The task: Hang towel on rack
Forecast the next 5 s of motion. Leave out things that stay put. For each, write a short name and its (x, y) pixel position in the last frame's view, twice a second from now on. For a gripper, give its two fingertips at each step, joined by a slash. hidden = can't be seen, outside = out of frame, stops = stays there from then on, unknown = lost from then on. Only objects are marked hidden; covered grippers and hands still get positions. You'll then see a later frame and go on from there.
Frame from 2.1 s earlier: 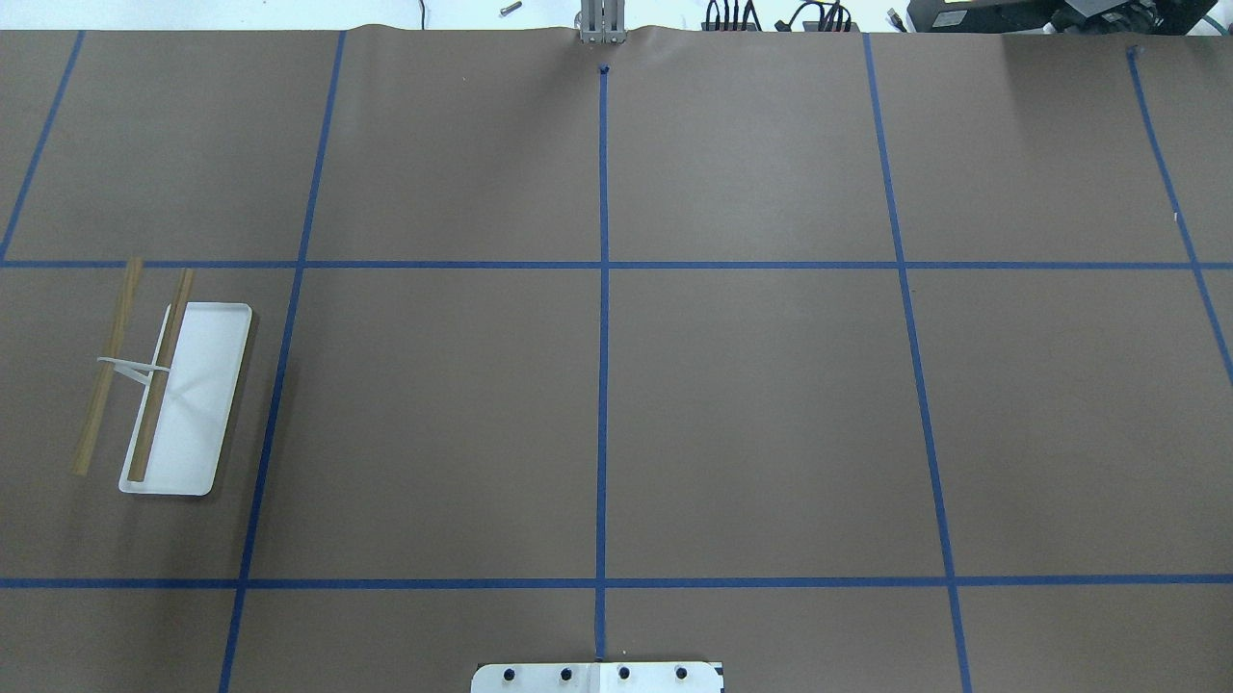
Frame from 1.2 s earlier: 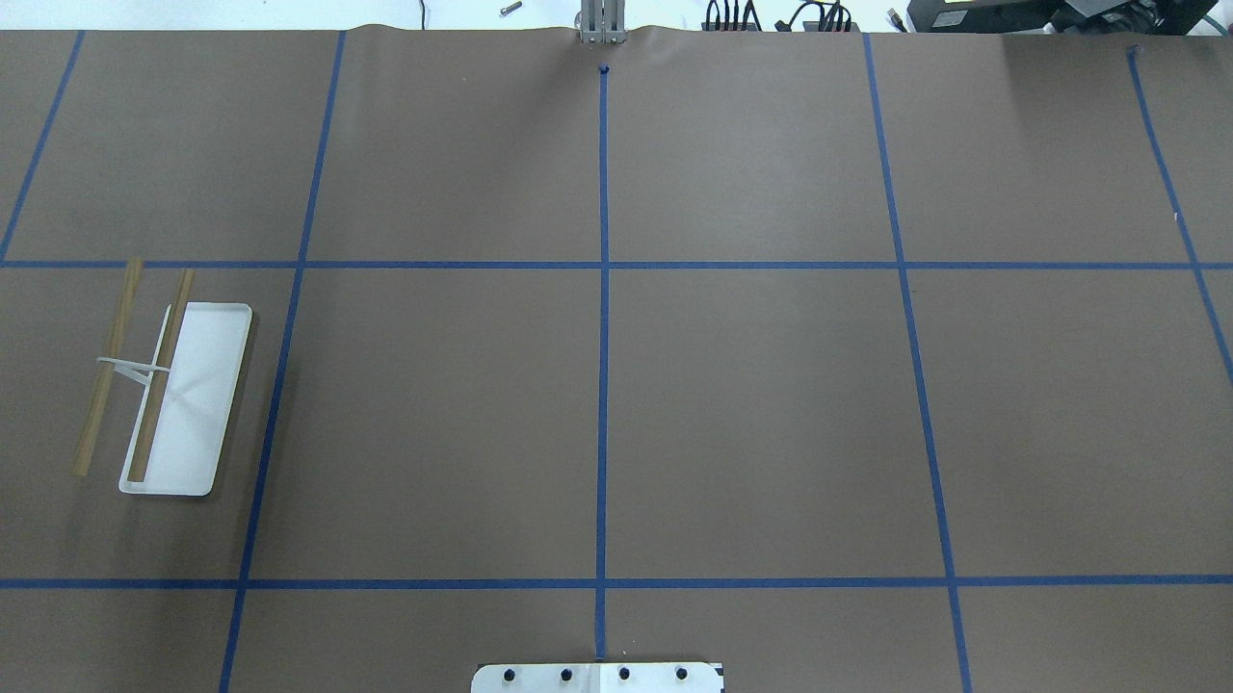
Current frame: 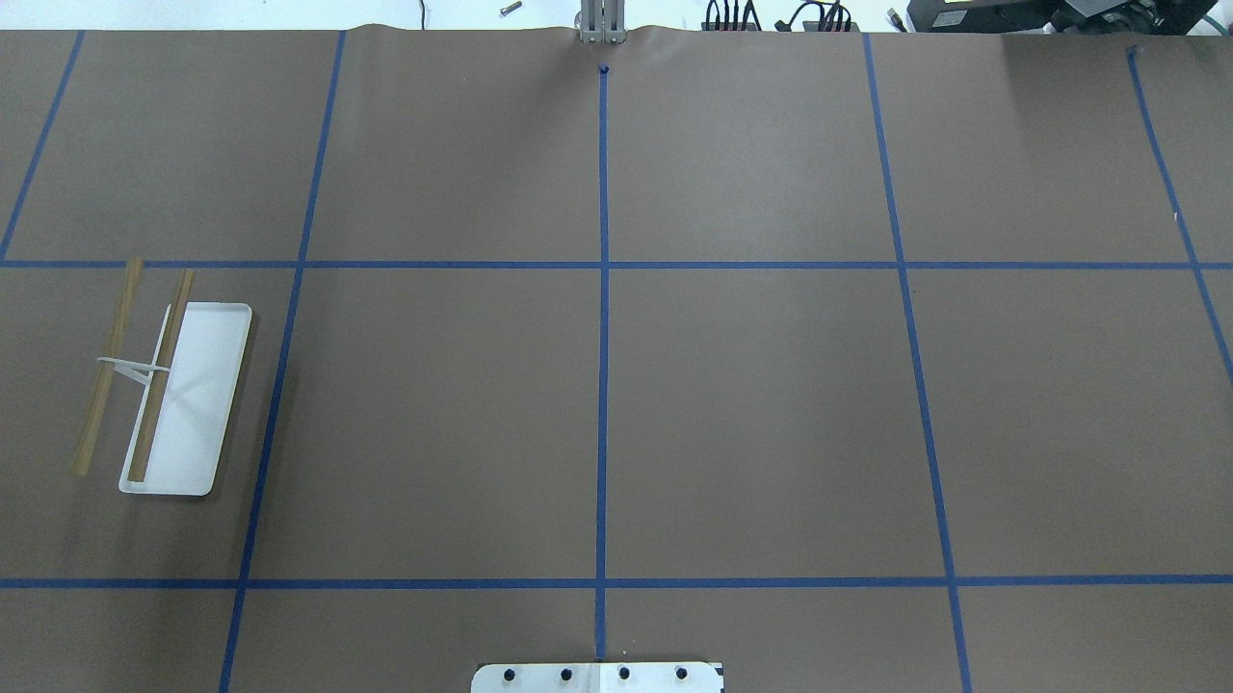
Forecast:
blue towel: hidden hidden hidden hidden hidden hidden (1169, 440) (1099, 376) (1029, 313) (954, 288) (872, 312)
robot's left gripper: outside outside outside outside outside outside outside outside outside (19, 100)/(101, 81) (260, 133)/(334, 97)
robot's right gripper: outside outside outside outside outside outside outside (1202, 301)/(1204, 301) (1088, 240)/(1089, 240) (987, 213)/(988, 213) (845, 234)/(846, 233)

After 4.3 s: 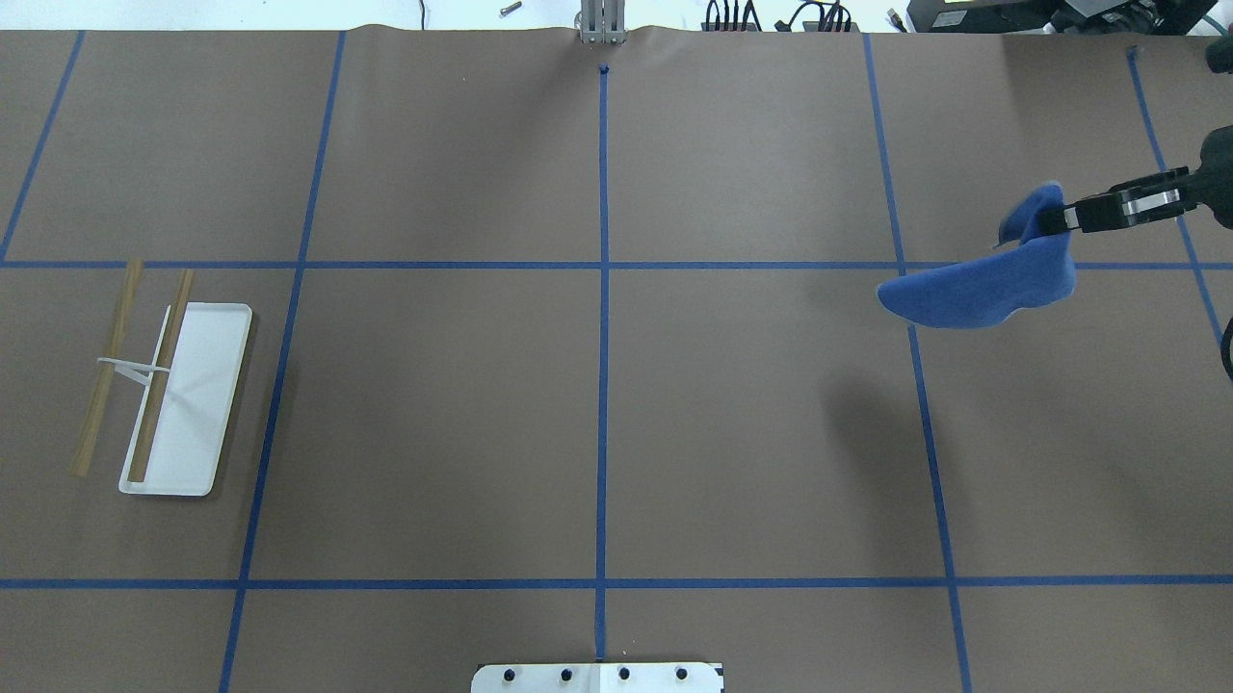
blue towel: (990, 277) (908, 301) (825, 325) (743, 349) (720, 359) (718, 363) (719, 363) stops
robot's left gripper: outside (173, 119)/(250, 91) (356, 147)/(427, 102) (508, 206)/(575, 157) (604, 249)/(676, 200) (658, 281)/(733, 231) (679, 286)/(752, 237) (706, 287)/(749, 259) (726, 292)/(751, 276) (729, 299)/(767, 275) (748, 288)/(749, 287)
robot's right gripper: (1036, 225)/(1037, 224) (900, 217)/(901, 216) (801, 253)/(802, 252) (758, 283)/(760, 282) (729, 296)/(731, 295) (728, 298)/(730, 297) (731, 298)/(733, 297) (733, 299)/(735, 297) (734, 298)/(736, 297) (734, 297)/(736, 296) (744, 299)/(746, 298)

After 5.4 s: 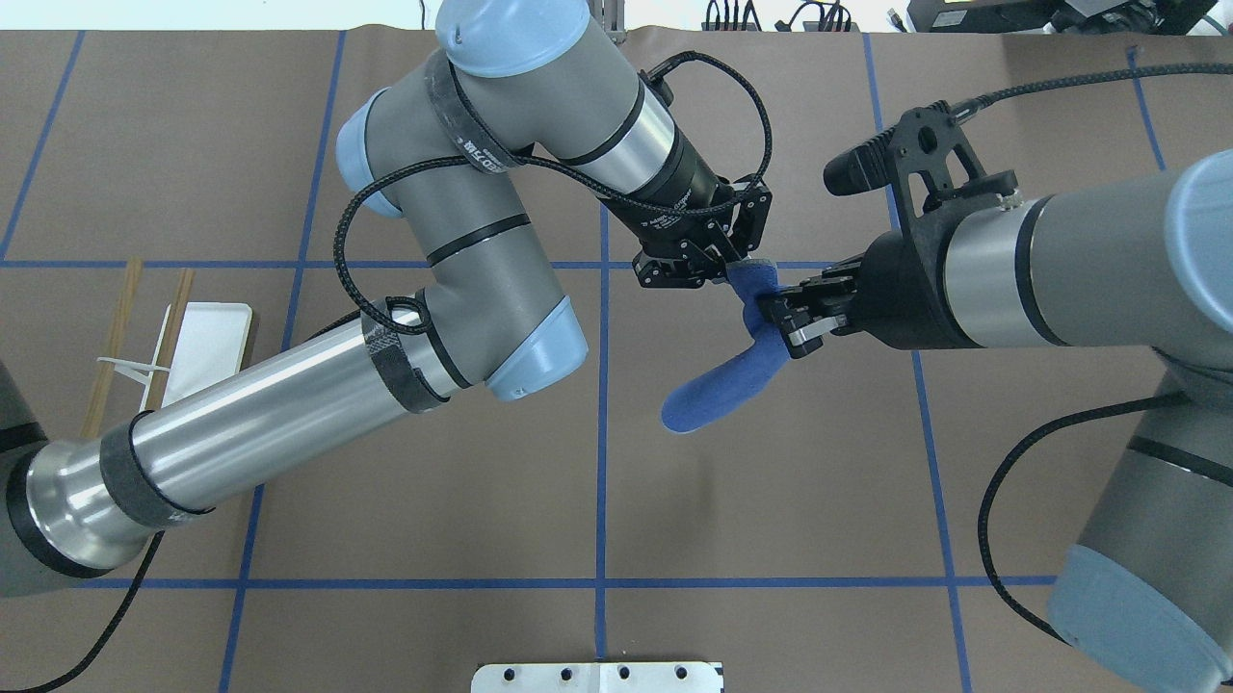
blue towel: (734, 362) (650, 332) (565, 302) (445, 279) (297, 272) (182, 318) (139, 341) (124, 345) (125, 341) (152, 346) (158, 346)
robot's left gripper: (745, 283)/(746, 283) (735, 267)/(736, 266) (608, 257)/(610, 255) (455, 229)/(456, 227) (300, 225)/(300, 223) (167, 268)/(168, 267) (39, 307)/(40, 306) outside outside/(4, 324) outside/(30, 289) outside
robot's right gripper: (763, 307)/(765, 306) (823, 358)/(872, 326) (977, 315)/(1063, 289) (1153, 280)/outside (1189, 261)/outside (1209, 273)/outside (1220, 265)/outside (1225, 256)/outside (1227, 251)/outside outside outside

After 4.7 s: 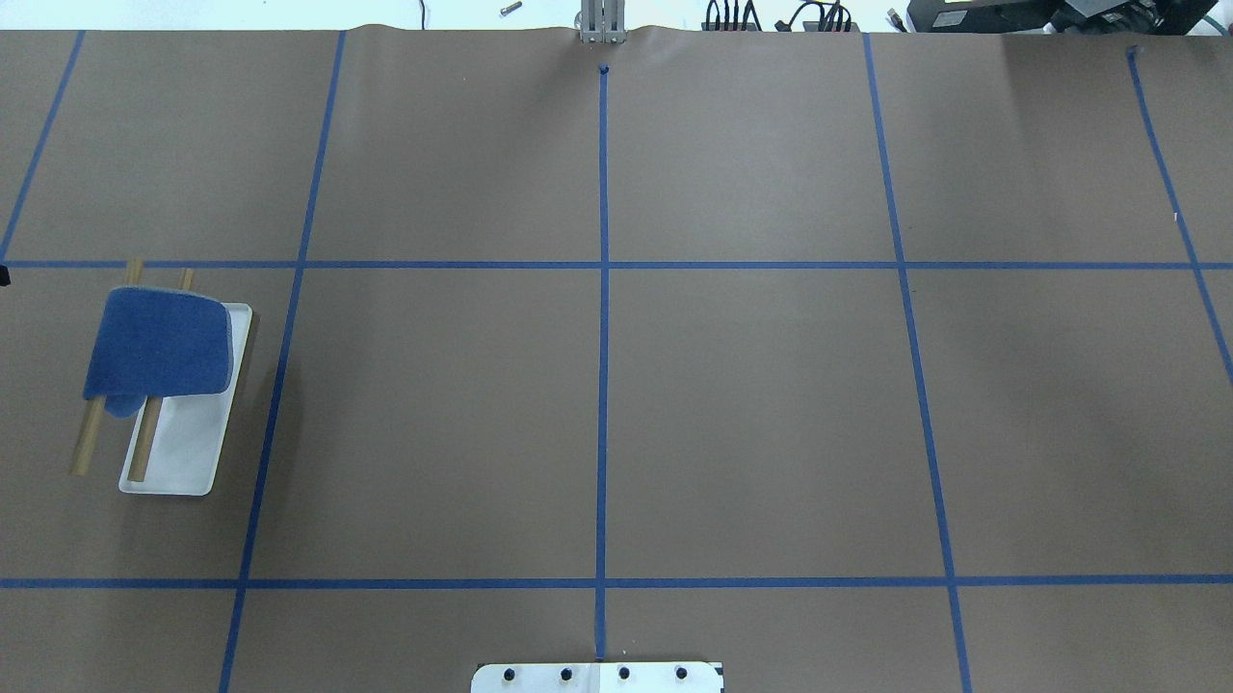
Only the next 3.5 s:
robot's left gripper: outside/(4, 280) outside outside outside outside stops

